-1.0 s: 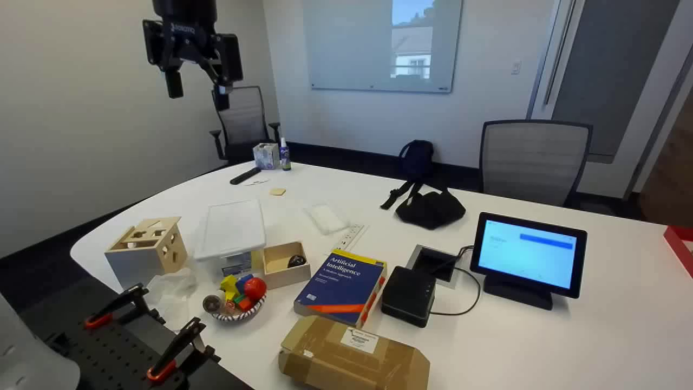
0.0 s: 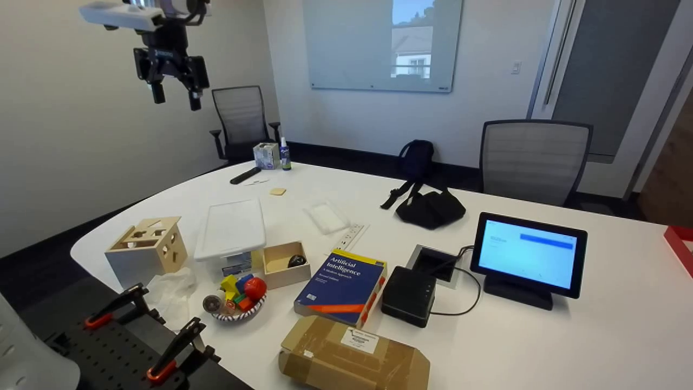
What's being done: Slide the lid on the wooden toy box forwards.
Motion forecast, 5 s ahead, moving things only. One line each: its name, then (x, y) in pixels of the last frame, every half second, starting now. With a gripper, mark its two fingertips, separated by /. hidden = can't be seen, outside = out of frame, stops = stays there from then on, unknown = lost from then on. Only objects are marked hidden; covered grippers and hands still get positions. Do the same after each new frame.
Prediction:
gripper: (198, 110)/(164, 103) (171, 128)/(141, 125) (161, 149)/(132, 145) (160, 154)/(131, 150) (163, 159)/(135, 156) (160, 175)/(133, 173) (164, 191)/(139, 189) (168, 204)/(144, 202) (171, 211)/(148, 208) (176, 210)/(153, 208) (176, 215)/(153, 212)

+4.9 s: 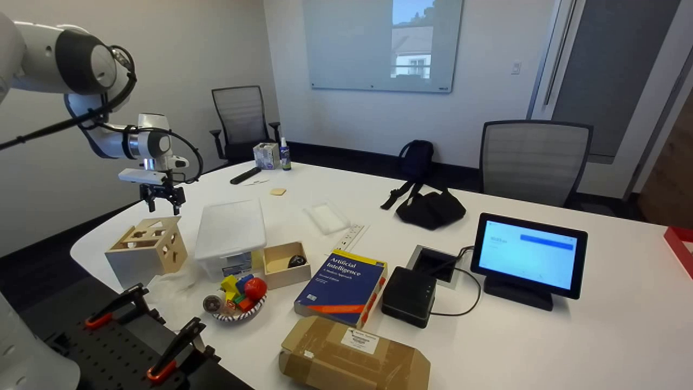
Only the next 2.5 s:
gripper: (176, 214)/(154, 211) (171, 219)/(149, 216) (164, 228)/(144, 223) (159, 232)/(140, 226) (153, 232)/(136, 226) (152, 220)/(135, 214)

